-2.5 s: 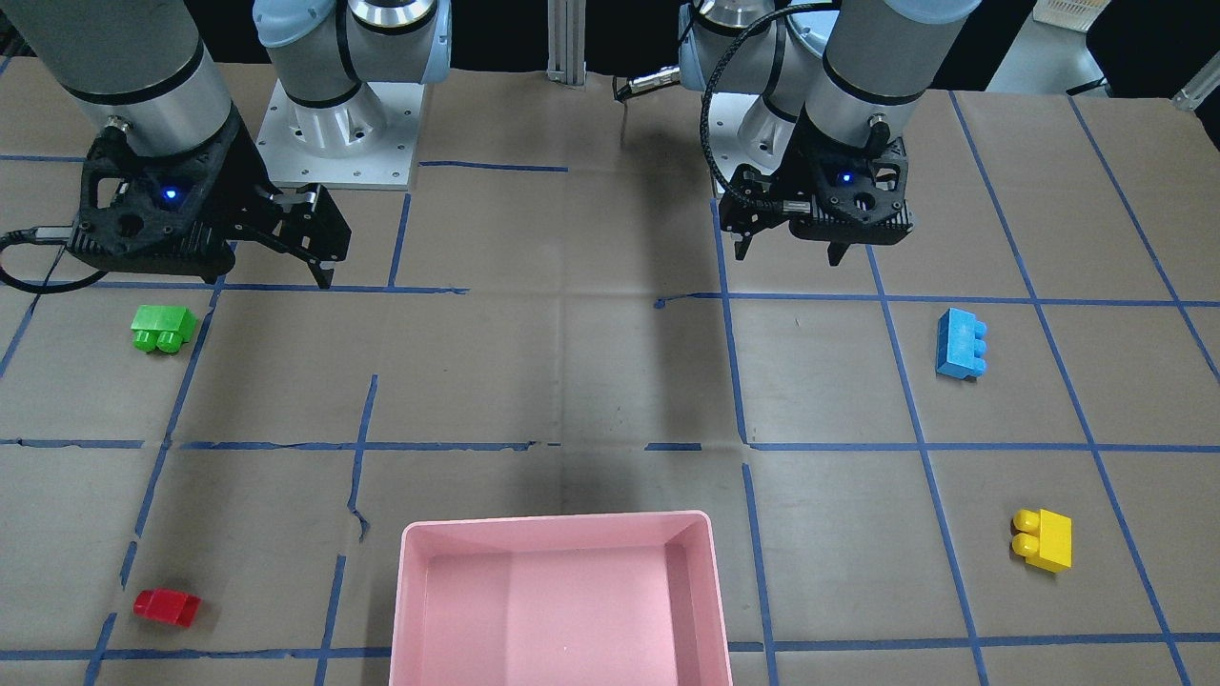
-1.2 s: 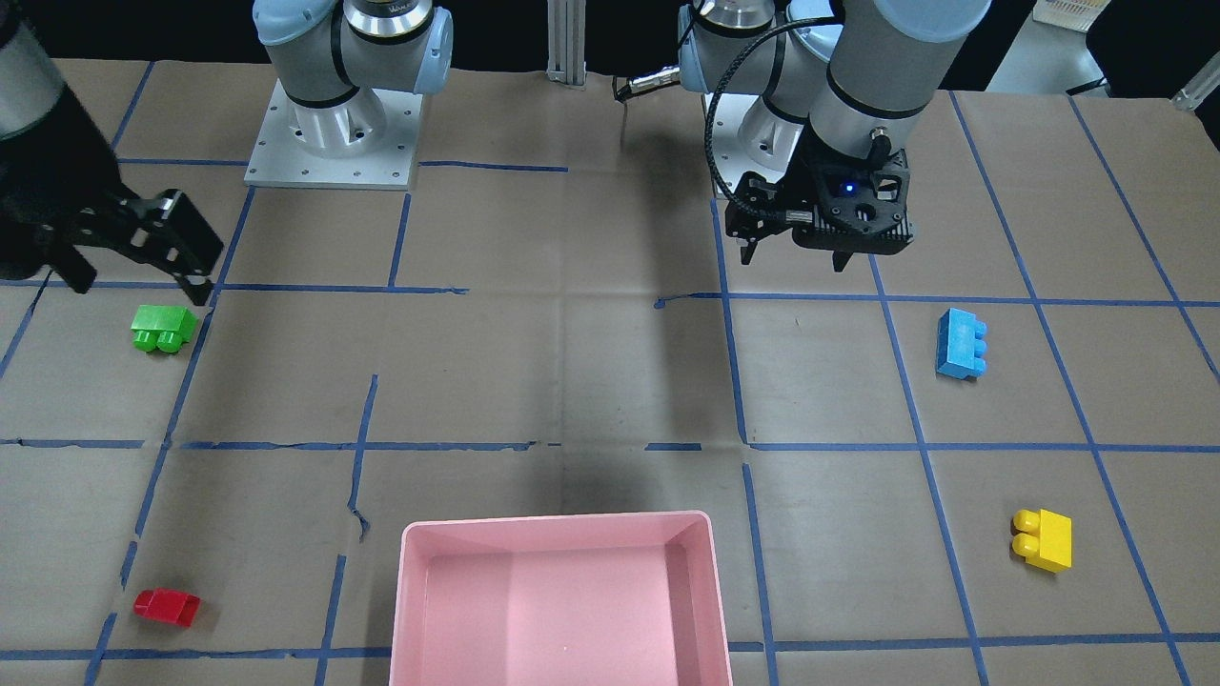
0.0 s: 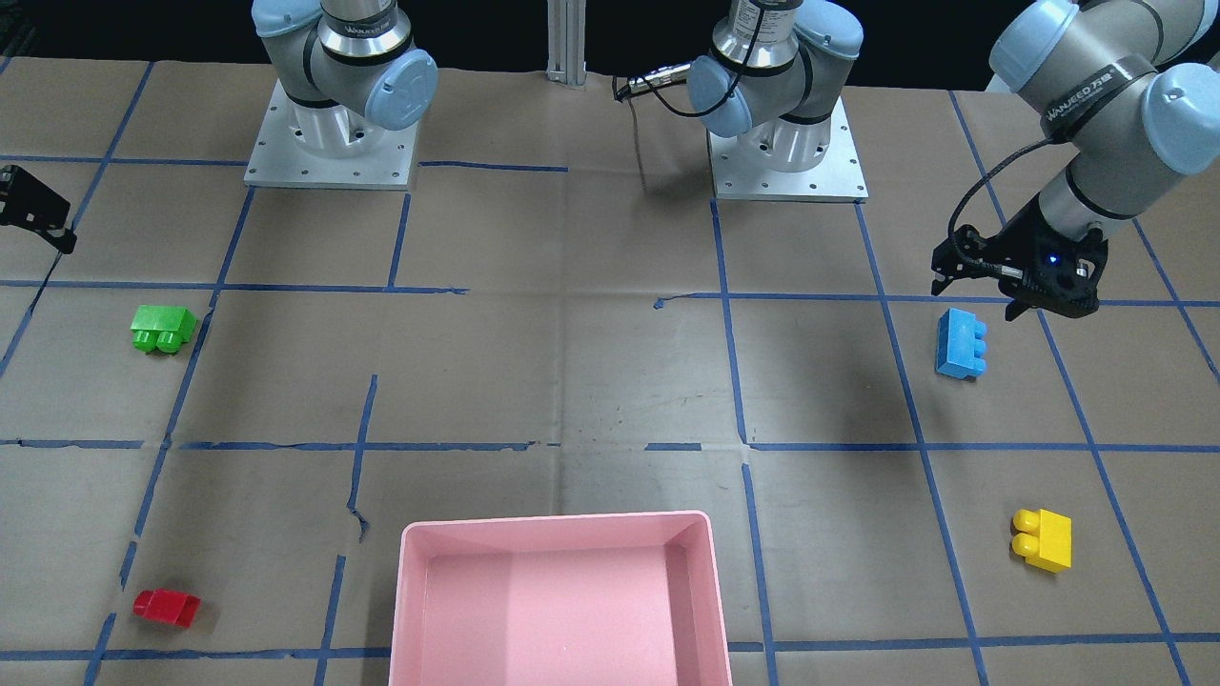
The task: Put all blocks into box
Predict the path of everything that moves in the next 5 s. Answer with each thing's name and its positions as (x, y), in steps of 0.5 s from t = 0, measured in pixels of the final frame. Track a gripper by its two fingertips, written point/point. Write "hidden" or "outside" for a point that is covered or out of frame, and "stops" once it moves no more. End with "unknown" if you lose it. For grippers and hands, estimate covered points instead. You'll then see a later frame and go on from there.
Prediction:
green block: (164, 328) (164, 328) (164, 328) (164, 328) (163, 329) (163, 331) (147, 331) (96, 327) (44, 323) (25, 322) (29, 322)
blue block: (963, 345) (963, 345) (963, 345) (963, 345) (961, 344) (960, 342) (951, 350) (922, 384) (893, 417) (801, 490) (665, 590)
robot's left gripper: (1001, 317)/(935, 294) (1017, 347)/(958, 323) (997, 350)/(942, 326) (984, 352)/(931, 328) (975, 352)/(931, 331) (959, 348)/(942, 340) (962, 346)/(952, 342) (972, 353)/(961, 349) (930, 408)/(918, 407) (798, 515)/(784, 516) (663, 643)/(647, 647)
robot's right gripper: (74, 253)/outside (132, 270)/(53, 275) (166, 306)/(95, 306) (179, 328)/(115, 324) (184, 333)/(124, 327) (187, 335)/(133, 330) (180, 336)/(136, 332) (121, 344)/(71, 339) (43, 335)/outside stops

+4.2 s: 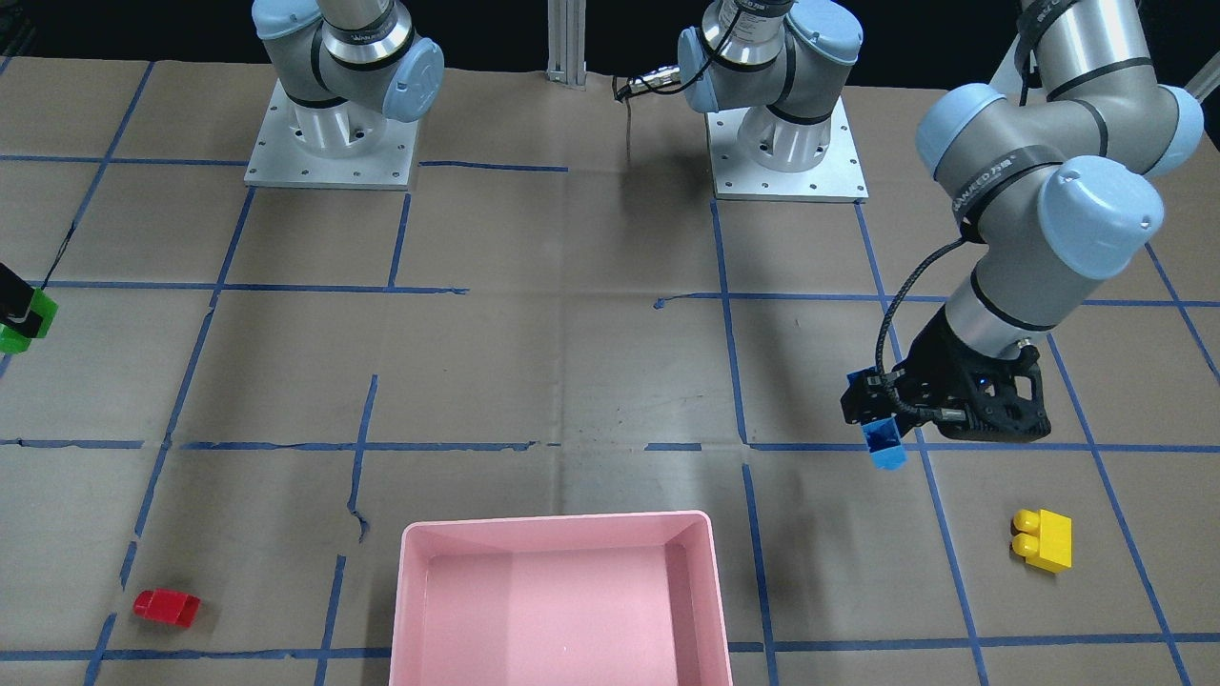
green block: (23, 322) (27, 322) (31, 322) (52, 331) (83, 344) (220, 438) (360, 534) (500, 631) (477, 642) (463, 640) (463, 634)
blue block: (881, 431) (745, 531) (610, 631) (548, 658) (525, 645) stops
robot's left gripper: (882, 441)/(869, 441) (738, 574)/(723, 576) (630, 657)/(609, 662) (646, 610)/(568, 621) (825, 568)/(737, 562) (1013, 490)/(931, 468) (1078, 510)/(1002, 480) (1071, 514)/(1000, 482) (1080, 531)/(1008, 497) (1080, 541)/(1009, 507) (1064, 542)/(1005, 513)
robot's right gripper: (37, 331)/outside (48, 330)/outside (51, 331)/outside (54, 332)/outside (126, 357)/(53, 353) (328, 485)/(253, 480) (491, 610)/(422, 608) (530, 641)/(444, 640) (523, 627)/(432, 625) (516, 613)/(424, 610) (372, 624)/(270, 619)

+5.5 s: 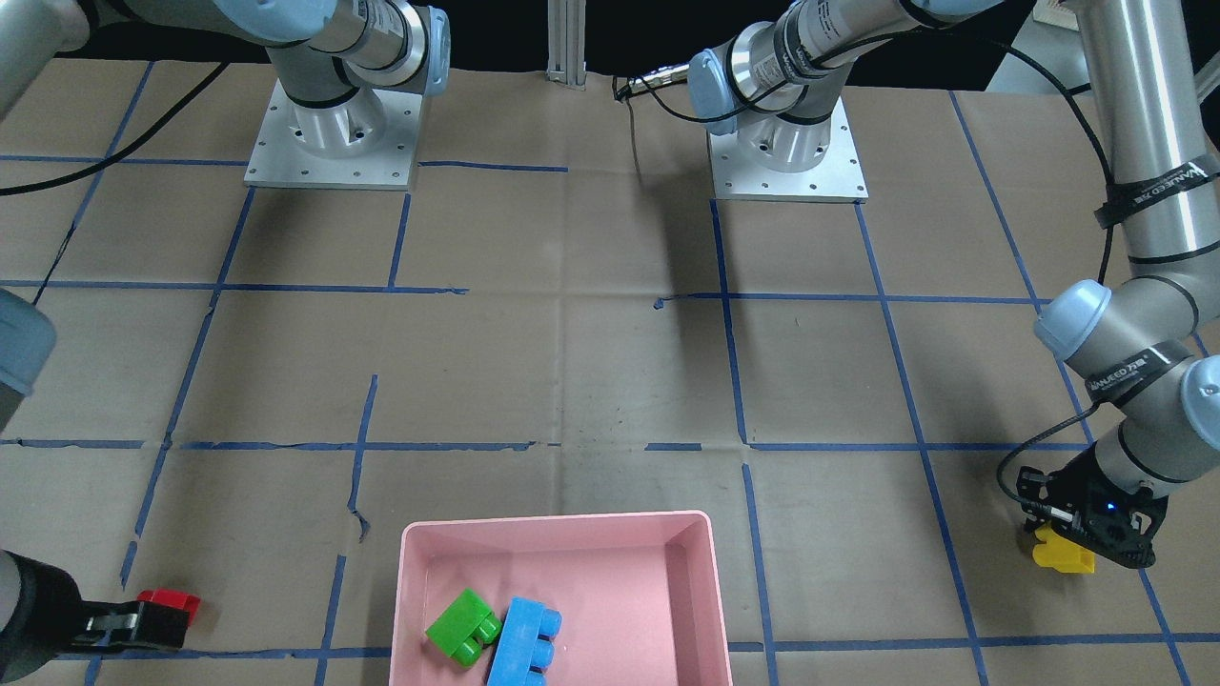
yellow block: (1064, 545) (1014, 555) (980, 562) hidden hidden hidden hidden hidden hidden hidden hidden
red block: (166, 608) (166, 608) (165, 608) (163, 609) (161, 610) (160, 610) (160, 611) (160, 617) (146, 623) (216, 629) (344, 635)
robot's left gripper: (1041, 533)/(1027, 526) (1030, 541)/(1018, 536) (893, 559)/(880, 557) (715, 611)/(701, 615) outside (621, 663)/outside (744, 559)/(656, 576) (838, 415)/(747, 412) (904, 313)/(812, 309) (981, 241)/(889, 242) (889, 191)/(807, 172)
robot's right gripper: (181, 638)/(73, 641) (152, 600)/(53, 627) (162, 588)/(78, 650) (183, 590)/(112, 659) (172, 578)/(102, 645) (176, 570)/(109, 635) (174, 579)/(123, 629) (164, 594)/(139, 618) (148, 600)/(118, 624) (233, 598)/(196, 617) (428, 616)/(392, 624)

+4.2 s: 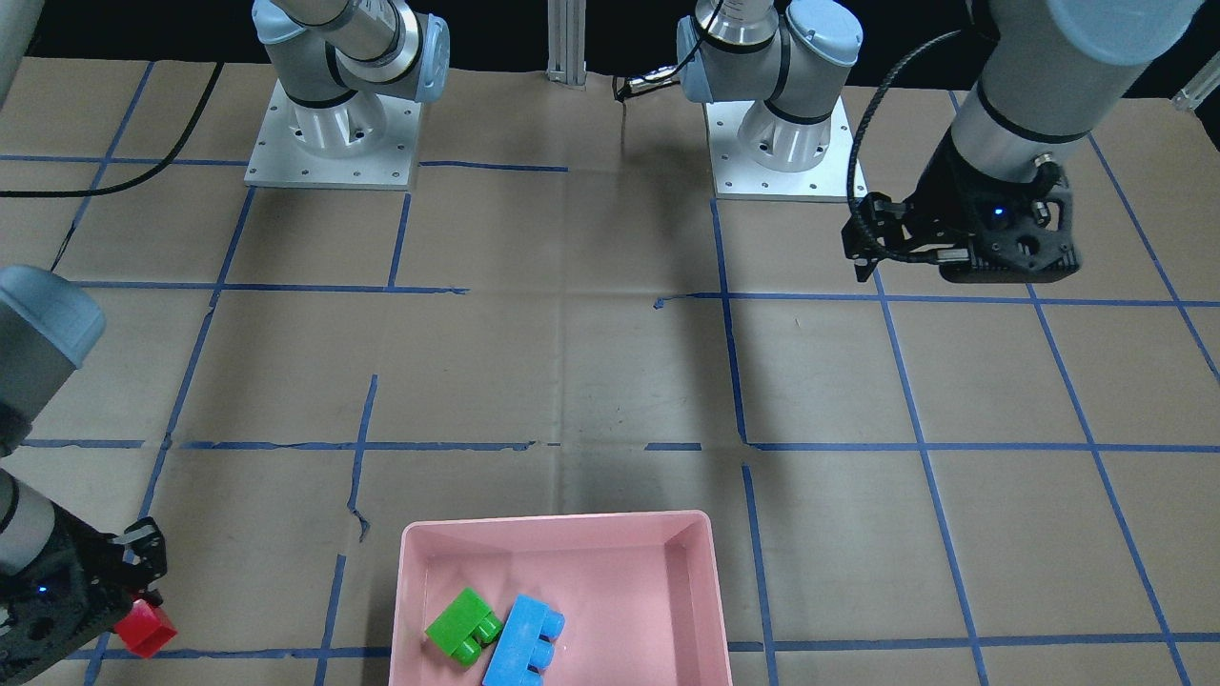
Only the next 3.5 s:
red block: (139, 625) (268, 631) (397, 638) (481, 650) (464, 675) (457, 684) stops
robot's left gripper: (948, 279)/(857, 280) (944, 207)/(854, 198) (897, 209)/(815, 193) (938, 244)/(851, 236) (904, 263)/(814, 251) (894, 265)/(804, 251) stops
robot's right gripper: (159, 599)/(125, 622) (310, 604)/(272, 618) (481, 617)/(446, 621) (537, 609)/(473, 612) (535, 595)/(445, 597) (391, 533)/(292, 530) (315, 372)/(215, 367) (327, 270)/(229, 261)

